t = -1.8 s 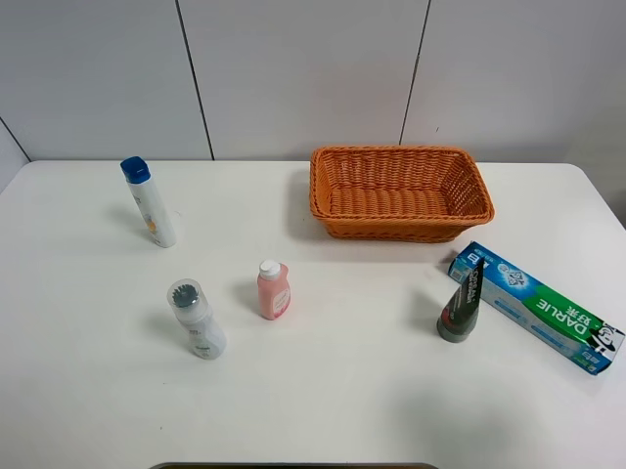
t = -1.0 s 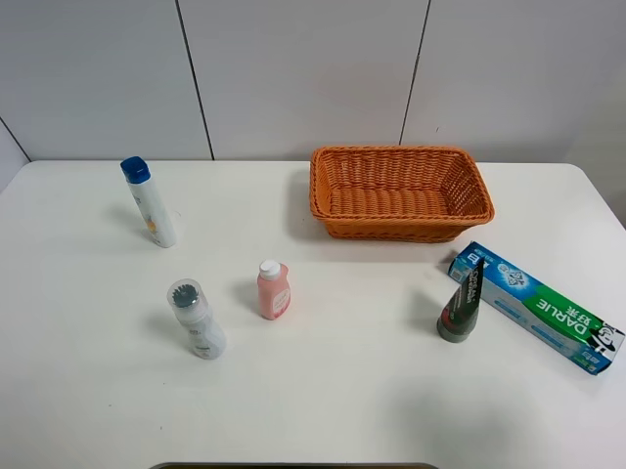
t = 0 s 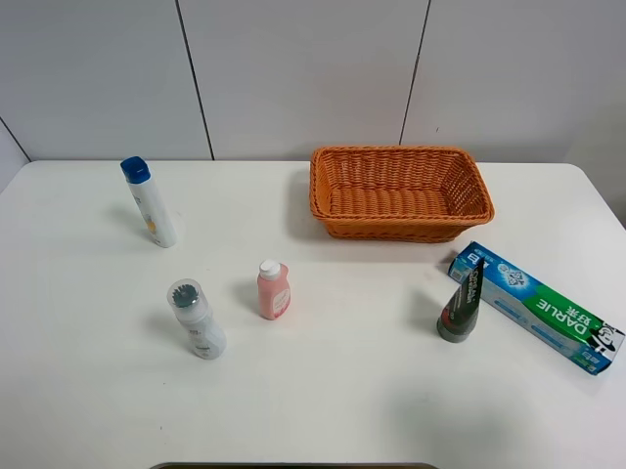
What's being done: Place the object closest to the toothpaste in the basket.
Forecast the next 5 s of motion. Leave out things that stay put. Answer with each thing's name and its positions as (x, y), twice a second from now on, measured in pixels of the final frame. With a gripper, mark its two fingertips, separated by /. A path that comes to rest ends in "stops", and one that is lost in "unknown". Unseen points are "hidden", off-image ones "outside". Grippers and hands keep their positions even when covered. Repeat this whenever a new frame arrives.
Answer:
black gripper: outside outside outside outside (514, 223)/(608, 260) (463, 247)/(547, 278) (437, 279)/(519, 301) (431, 292)/(508, 312) (428, 301)/(504, 320) (431, 303)/(497, 320) (447, 308)/(483, 317)

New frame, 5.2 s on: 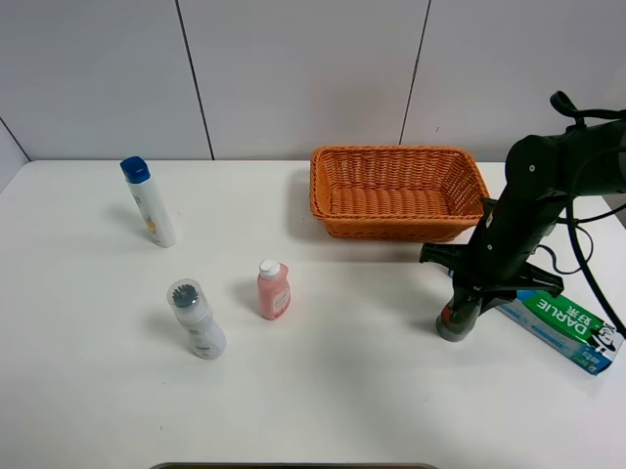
black tube: (463, 305) (463, 305) (467, 297) (488, 258) (504, 211) (487, 133) (445, 125) (421, 163) (404, 193) stops
black gripper: (454, 310)/(477, 316) (454, 310)/(477, 316) (458, 303)/(481, 309) (475, 273)/(496, 278) (490, 222)/(511, 229) (474, 144)/(494, 148) (436, 136)/(453, 139) (412, 174)/(428, 176) (397, 203)/(413, 205) (396, 203)/(412, 205) (390, 200)/(415, 202)

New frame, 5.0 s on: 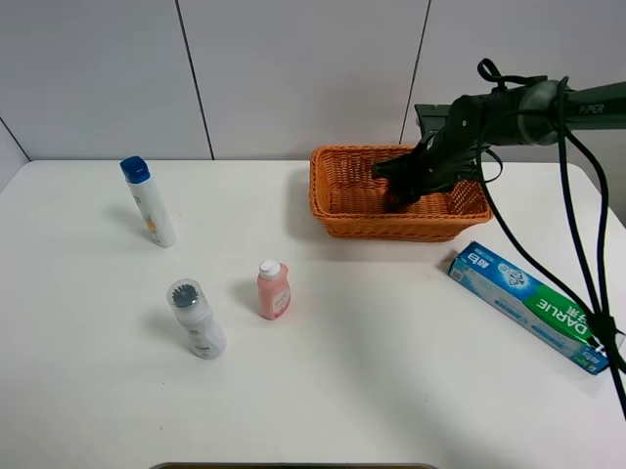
black gripper: (391, 201)/(413, 203) (378, 180)/(435, 181) (385, 147)/(450, 148) (413, 98)/(488, 99) (446, 65)/(532, 64) outside outside outside outside outside outside

